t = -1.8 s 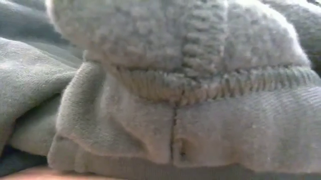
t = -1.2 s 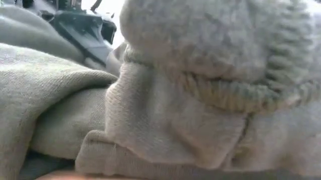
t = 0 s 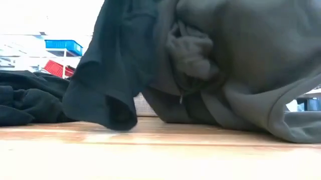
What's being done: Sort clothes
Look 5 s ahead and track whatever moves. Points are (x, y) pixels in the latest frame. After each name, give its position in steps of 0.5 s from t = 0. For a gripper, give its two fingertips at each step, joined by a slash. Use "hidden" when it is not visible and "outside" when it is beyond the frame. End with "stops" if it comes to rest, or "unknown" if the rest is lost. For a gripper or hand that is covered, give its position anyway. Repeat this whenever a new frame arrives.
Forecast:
grey-green fleece garment: (236, 62) (226, 65) (209, 70) (192, 73) (195, 72) (203, 69) (211, 66) (206, 69) (192, 68) (197, 56) (187, 45)
black Puma boxer briefs: (114, 62) (128, 62) (128, 60) (111, 60) (112, 61) (121, 63) (129, 65) (130, 65) (123, 65) (220, 107) (248, 115)

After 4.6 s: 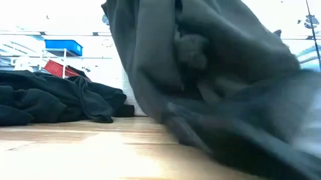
grey-green fleece garment: (201, 53) (181, 42) (162, 32) (161, 23) (171, 33) (176, 56) (174, 64) (175, 69) stops
black Puma boxer briefs: (256, 123) (245, 112) (235, 102) (230, 105) (228, 110) (227, 109) (227, 109) stops
left gripper: outside outside outside outside (168, 22)/(172, 22) (171, 46)/(174, 46) (165, 66)/(168, 66) (159, 80)/(163, 80) (159, 74)/(163, 74) (160, 64)/(165, 64) (158, 52)/(162, 49)
right gripper: outside outside (213, 38)/(218, 39) (203, 75)/(208, 76) (200, 105)/(205, 106) (203, 109)/(208, 110) (202, 110)/(207, 111) (202, 110)/(207, 111) stops

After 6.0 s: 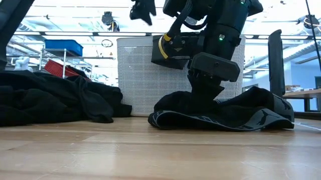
grey-green fleece garment: (176, 70) (176, 70) (176, 70) (177, 71) (180, 72) (182, 73) hidden hidden hidden hidden hidden
left gripper: (151, 26)/(155, 15) (162, 23)/(172, 11) (156, 32)/(169, 23) (158, 42)/(168, 36) (171, 52)/(177, 49) (182, 46)/(185, 45) (180, 44)/(183, 43) (173, 68)/(177, 67) (172, 81)/(177, 81) (162, 75)/(177, 75) (153, 36)/(162, 34)

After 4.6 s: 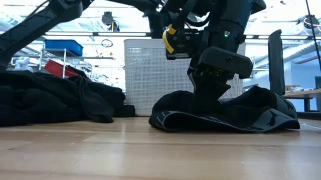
black Puma boxer briefs: (224, 110) (224, 110) (225, 111) (212, 111) (203, 115) (203, 115) (203, 115) (203, 115) (203, 115) (203, 116) (206, 118)
left gripper: (156, 67)/(173, 67) (152, 28)/(160, 26) outside outside (98, 11)/(108, 3) (118, 55)/(128, 47) (129, 86)/(138, 77) (138, 98)/(148, 89) (130, 116)/(144, 105) (109, 142)/(129, 127) (107, 149)/(120, 137)
right gripper: (198, 110)/(204, 111) (198, 110)/(204, 111) (199, 105)/(205, 106) (189, 66)/(195, 67) (224, 49)/(236, 33) (260, 45)/(268, 42) (272, 43)/(278, 46) (272, 43)/(277, 45) (274, 42)/(278, 44) (274, 41)/(278, 43) (280, 46)/(284, 48)

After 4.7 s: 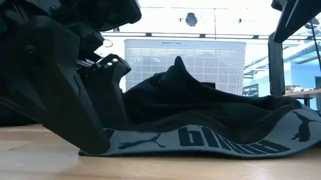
black Puma boxer briefs: (203, 116) (208, 119) (208, 121) (207, 121) (160, 87) (99, 77) (106, 83) (111, 86) (111, 86) (108, 83) (116, 82)
left gripper: (100, 152)/(123, 136) (111, 146)/(118, 138) (109, 142)/(116, 135) (108, 141)/(115, 134) (80, 93)/(93, 87) outside outside outside outside outside outside
right gripper: (274, 40)/(278, 43) (284, 49)/(288, 51) (264, 107)/(281, 109) (260, 104)/(271, 105) (243, 53)/(252, 54) outside outside outside outside outside outside

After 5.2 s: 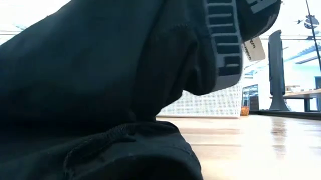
black Puma boxer briefs: (120, 82) (130, 82) (137, 84) (140, 85) (140, 85) (139, 84) (125, 79) (92, 74) (74, 74) (74, 73) (98, 60)

